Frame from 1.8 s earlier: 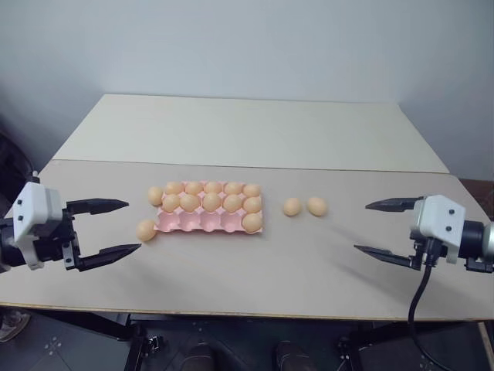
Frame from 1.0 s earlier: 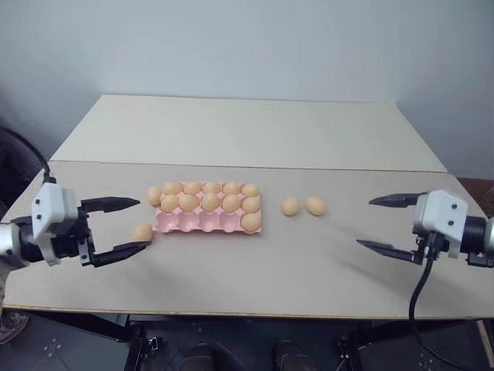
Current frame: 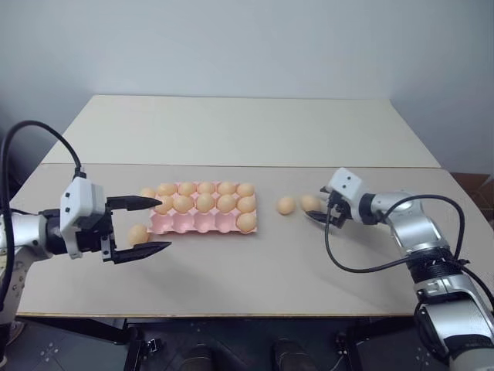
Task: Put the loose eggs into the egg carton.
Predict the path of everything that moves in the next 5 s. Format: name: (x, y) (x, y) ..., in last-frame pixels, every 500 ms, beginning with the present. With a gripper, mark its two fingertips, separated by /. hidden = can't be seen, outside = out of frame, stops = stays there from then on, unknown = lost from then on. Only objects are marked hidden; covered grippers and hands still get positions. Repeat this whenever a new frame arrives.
brown egg: (310, 204) (314, 199) (276, 172) (226, 206) (222, 213) (223, 216) (223, 219) stops
left gripper: (163, 202)/(171, 243) (160, 204)/(170, 244) (130, 210)/(144, 246) (122, 216)/(138, 251) (123, 213)/(139, 249) (130, 211)/(146, 246) (138, 209)/(153, 244) (145, 207)/(159, 242) (150, 206)/(164, 241) (154, 207)/(168, 242) (148, 212)/(163, 245)
right gripper: (320, 190)/(305, 213) (318, 189)/(307, 205) (276, 162)/(265, 178) (230, 198)/(217, 213) (225, 202)/(212, 221) (265, 205)/(250, 228) (305, 209)/(288, 235) (324, 205)/(305, 232) (306, 195)/(290, 217) (288, 193)/(276, 210) (285, 189)/(272, 204)

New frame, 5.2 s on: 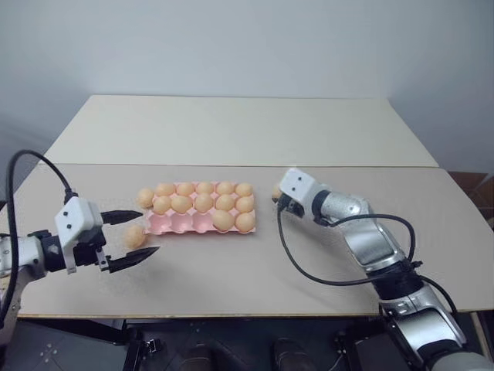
brown egg: (281, 192) (203, 204) (202, 212) (203, 217) (202, 220) (203, 220) (204, 220) (204, 220) (206, 220) stops
brown egg: (135, 237) (139, 235) (139, 235) (139, 235) (137, 236) (138, 235) (139, 235) (139, 235) (135, 228) (130, 216) (175, 204)
left gripper: (144, 214)/(160, 247) (127, 223)/(144, 255) (125, 222)/(142, 255) (125, 222)/(143, 254) (126, 223)/(144, 255) (127, 221)/(146, 249) (127, 219)/(148, 243) (138, 222)/(158, 244) (138, 218)/(157, 235) (133, 207)/(151, 221) (176, 191)/(192, 208)
right gripper: (283, 185)/(272, 199) (207, 196)/(194, 216) (221, 199)/(208, 224) (241, 199)/(226, 229) (271, 206)/(258, 240) (282, 216)/(269, 249) (294, 225)/(281, 259) (301, 231)/(288, 264) (302, 232)/(288, 264) (300, 232)/(286, 264) (297, 221)/(280, 255)

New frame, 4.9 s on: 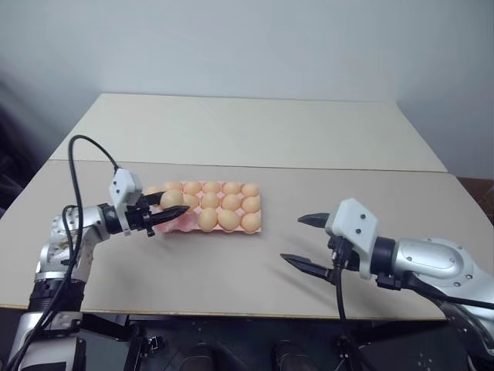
brown egg: (171, 201) (188, 217) (184, 220) (187, 220) (187, 220) (187, 220) (193, 218) stops
brown egg: (154, 196) (155, 196) (153, 196) (155, 195) (155, 195) (155, 195) (155, 195) (155, 195) (132, 189) (154, 200) (165, 208)
pink egg carton: (209, 207) (210, 207) (208, 207) (210, 207) (210, 207) (210, 207) (217, 207) stops
left gripper: (173, 192)/(190, 207) (189, 187)/(200, 212) (161, 192)/(174, 218) (113, 209)/(134, 237) (123, 201)/(144, 224) (134, 191)/(156, 209) (150, 185)/(169, 203) (154, 187)/(171, 198) (138, 180)/(151, 192) (164, 190)/(172, 205) (165, 188)/(174, 208)

